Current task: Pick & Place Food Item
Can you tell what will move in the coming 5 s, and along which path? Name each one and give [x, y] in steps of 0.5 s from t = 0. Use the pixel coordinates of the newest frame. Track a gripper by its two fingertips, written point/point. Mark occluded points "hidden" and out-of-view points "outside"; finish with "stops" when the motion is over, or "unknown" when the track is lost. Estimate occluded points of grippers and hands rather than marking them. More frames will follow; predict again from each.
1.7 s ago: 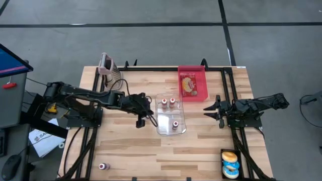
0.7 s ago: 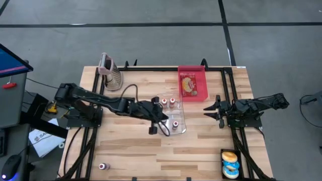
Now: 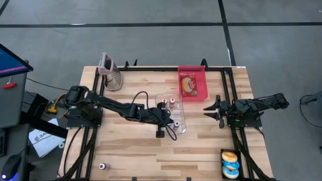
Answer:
robot's left gripper: [174, 122]/[174, 122] [174, 124]/[174, 124] [173, 124]/[173, 124] [173, 124]/[173, 125] [174, 121]/[174, 124] [153, 119]/[152, 124] [117, 144]/[114, 152] [97, 159]/[94, 168] [102, 163]/[99, 172] stops

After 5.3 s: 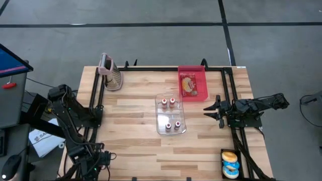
small white-capped drink bottle: [104, 166] [107, 164] [132, 123] [143, 101] [157, 105] [164, 110] [163, 116] [162, 118] stops
robot's left gripper: [101, 165]/[100, 170] [106, 161]/[105, 162] [127, 131]/[127, 132] [141, 101]/[141, 102] [158, 101]/[158, 102] [163, 110]/[163, 110] [164, 112]/[163, 113] [161, 115]/[161, 116] stops

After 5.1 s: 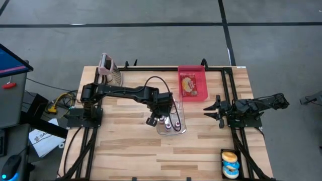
robot's left gripper: [162, 117]/[161, 117] [162, 116]/[161, 117] [163, 115]/[162, 118] [153, 93]/[152, 96] [143, 92]/[143, 95] [130, 95]/[130, 98] [125, 101]/[125, 104] [127, 105]/[127, 108] stops

